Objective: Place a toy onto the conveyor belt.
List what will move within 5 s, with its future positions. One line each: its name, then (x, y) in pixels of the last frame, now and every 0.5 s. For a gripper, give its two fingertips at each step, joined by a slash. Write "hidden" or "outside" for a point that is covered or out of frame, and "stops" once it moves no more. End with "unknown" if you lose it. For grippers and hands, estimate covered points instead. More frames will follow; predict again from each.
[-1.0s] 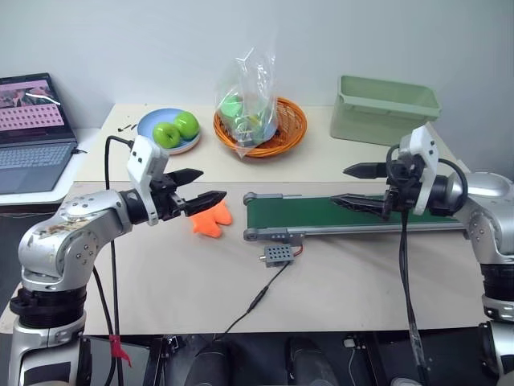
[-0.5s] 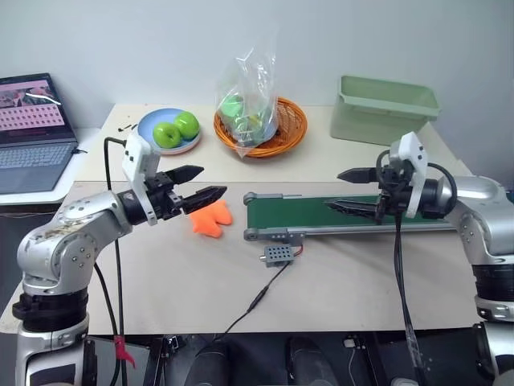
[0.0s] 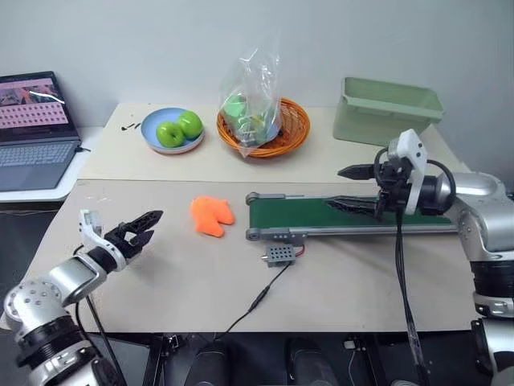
orange plush fish toy: (211, 216) (211, 216) (211, 216) (215, 215) (228, 209) (261, 192) (285, 197) (290, 211) (315, 209) (356, 207) (402, 206)
left gripper: (163, 211)/(154, 231) (185, 208)/(176, 230) (206, 203)/(197, 226) (214, 213)/(204, 225) (226, 209)/(219, 216) (256, 187)/(252, 191) (283, 191)/(276, 195) (284, 203)/(278, 202) (261, 219)/(261, 184) (235, 195)/(218, 165) (225, 194)/(204, 167)
right gripper: (323, 200)/(337, 173) (327, 200)/(342, 173) (333, 202)/(349, 175) (333, 202)/(347, 174) (333, 201)/(347, 173) (333, 200)/(347, 173) (335, 199)/(351, 171) (338, 198)/(357, 171) (341, 196)/(359, 169) (341, 190)/(357, 162) (332, 189)/(346, 161)

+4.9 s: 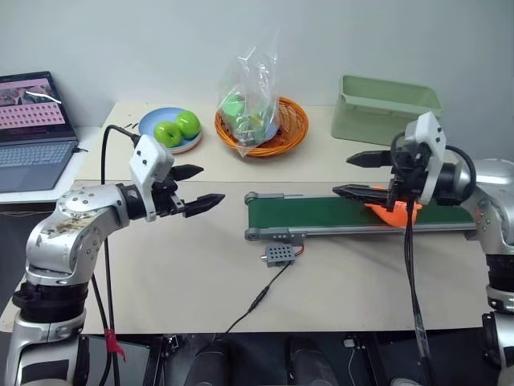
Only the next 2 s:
orange plush fish toy: (394, 207) (435, 205) (477, 204) hidden hidden
left gripper: (225, 195)/(204, 169) (226, 188)/(204, 162) (228, 181)/(205, 154) (238, 176)/(215, 150) (241, 174)/(218, 147)

